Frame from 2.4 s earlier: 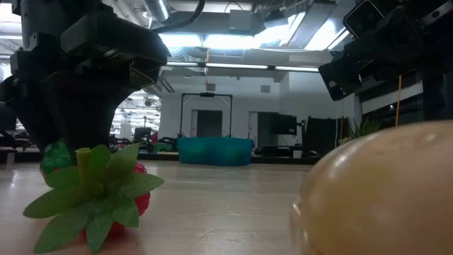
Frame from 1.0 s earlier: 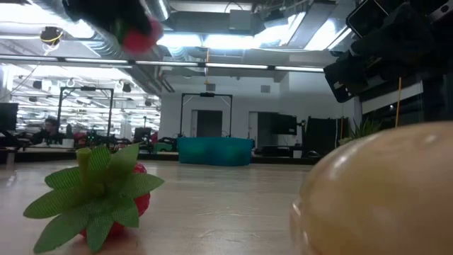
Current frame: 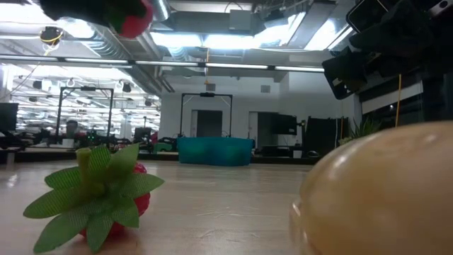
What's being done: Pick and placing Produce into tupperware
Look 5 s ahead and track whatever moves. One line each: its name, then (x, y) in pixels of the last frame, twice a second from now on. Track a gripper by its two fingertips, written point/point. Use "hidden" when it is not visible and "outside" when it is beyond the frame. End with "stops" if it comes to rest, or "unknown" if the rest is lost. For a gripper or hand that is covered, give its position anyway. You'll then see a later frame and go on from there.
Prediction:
red toy berry with green plastic cap: (132, 18) (166, 34) (200, 51) (234, 68) (234, 82) (234, 96) (225, 100) (220, 102) (221, 108) (224, 124) (225, 135)
robot's left gripper: (137, 27)/(143, 15) (163, 32)/(173, 27) (204, 58)/(215, 56) (234, 72)/(243, 70) (245, 95)/(252, 91) (238, 101)/(243, 97) (226, 105)/(231, 102) (222, 107)/(226, 103) (219, 105)/(224, 103) (224, 128)/(229, 126) (223, 137)/(227, 136)
robot's right gripper: (351, 42)/(324, 65) (352, 43)/(324, 65) (352, 44)/(323, 64) (353, 45)/(324, 65) (354, 51)/(325, 70) (354, 53)/(324, 70) (316, 65)/(302, 76) (301, 74)/(292, 82) (295, 76)/(288, 81) (296, 81)/(288, 86) (298, 88)/(290, 94)

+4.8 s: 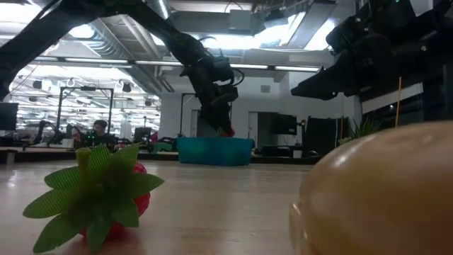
robot's left gripper: (226, 136)/(230, 134) (222, 140)/(227, 138) (225, 144)/(229, 143) (223, 131)/(229, 128) (217, 98)/(220, 93) (172, 81)/(168, 69) (148, 78)/(134, 64) (144, 87)/(130, 71) (134, 76)/(111, 52) (113, 38)/outside (122, 32)/outside
robot's right gripper: (298, 88)/(290, 93) (298, 89)/(290, 94) (299, 92)/(291, 96) (299, 92)/(291, 97) (298, 90)/(291, 95) (296, 83)/(289, 90) (295, 80)/(288, 87) stops

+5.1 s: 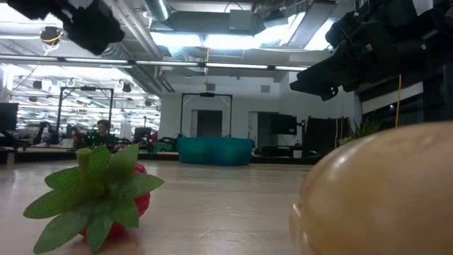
toy strawberry with large green leaves: (98, 197) (98, 197) (98, 197) (98, 197) (98, 197) (98, 197) (98, 197) (103, 191) (126, 160) (149, 130) (172, 109)
robot's left gripper: (122, 37)/outside (155, 46)/(103, 24) (173, 92)/(113, 89) (184, 112)/(112, 114) (153, 141)/(42, 153) (166, 160)/(38, 179) (171, 177)/(46, 200) (143, 214)/(43, 232) (124, 218)/(57, 230) (142, 181)/(96, 185) (179, 124)/(156, 122)

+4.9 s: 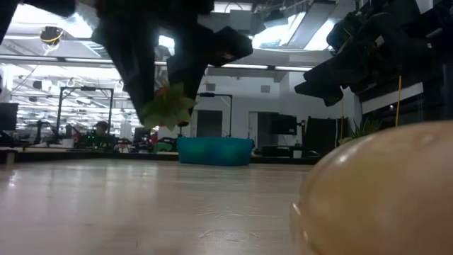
toy strawberry with large green leaves: (167, 106) (189, 121) (198, 105) (203, 80) (207, 56) (197, 67) (192, 73) (195, 76) (198, 89) (208, 101) (220, 116)
robot's left gripper: (178, 122)/(151, 121) (188, 130)/(175, 130) (194, 130)/(184, 131) (205, 123)/(196, 124) (213, 64)/(208, 62) (198, 71)/(196, 70) (198, 78)/(198, 77) (199, 79)/(199, 78) (199, 96)/(202, 96) (207, 104)/(210, 104) (219, 123)/(221, 125)
robot's right gripper: (303, 78)/(294, 90) (303, 78)/(294, 90) (304, 79)/(294, 89) (304, 80)/(294, 91) (307, 89)/(297, 100) (307, 88)/(297, 98) (305, 84)/(295, 94) (305, 83)/(294, 92) (304, 83)/(294, 92) (301, 86)/(292, 94) (301, 89)/(293, 97)

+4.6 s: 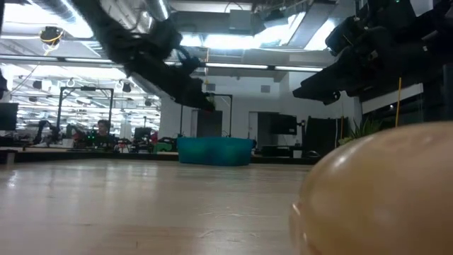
toy strawberry with large green leaves: (210, 103) (222, 119) (223, 132) (223, 136) hidden hidden hidden hidden hidden hidden hidden
robot's left gripper: (210, 108)/(213, 109) (222, 124)/(224, 125) (222, 135)/(223, 136) (222, 141)/(224, 141) (222, 143)/(224, 144) (223, 148)/(226, 148) (223, 135)/(226, 135) (219, 118)/(221, 114) (184, 75)/(181, 67) (146, 54)/(137, 43) (128, 47)/(116, 34)
robot's right gripper: (300, 86)/(292, 94) (302, 89)/(293, 97) (303, 92)/(294, 100) (303, 92)/(294, 100) (303, 92)/(294, 100) (303, 92)/(294, 100) (303, 92)/(294, 99) (303, 92)/(294, 99) (298, 72)/(289, 82) (299, 50)/(288, 67) outside/(322, 29)

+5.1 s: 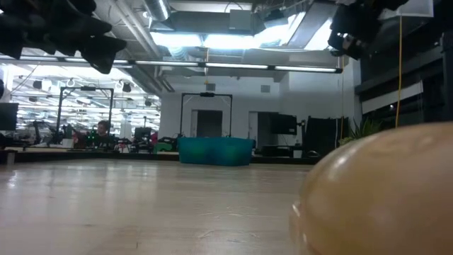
robot's left gripper: (127, 45)/(113, 32) (117, 37)/(100, 21) (119, 38)/(102, 22) (121, 39)/(105, 24) (121, 39)/(105, 24) (121, 39)/(105, 24) (122, 40)/(107, 26) (122, 40)/(107, 26) (118, 53)/(103, 40) (115, 62)/(100, 50) (111, 72)/(94, 62)
robot's right gripper: outside/(331, 28) outside/(354, 39) outside/(349, 43) outside/(346, 40) outside/(334, 34) outside/(334, 32) outside/(331, 34) outside/(326, 40) outside/(316, 49) (280, 29)/(281, 81) outside/(307, 58)

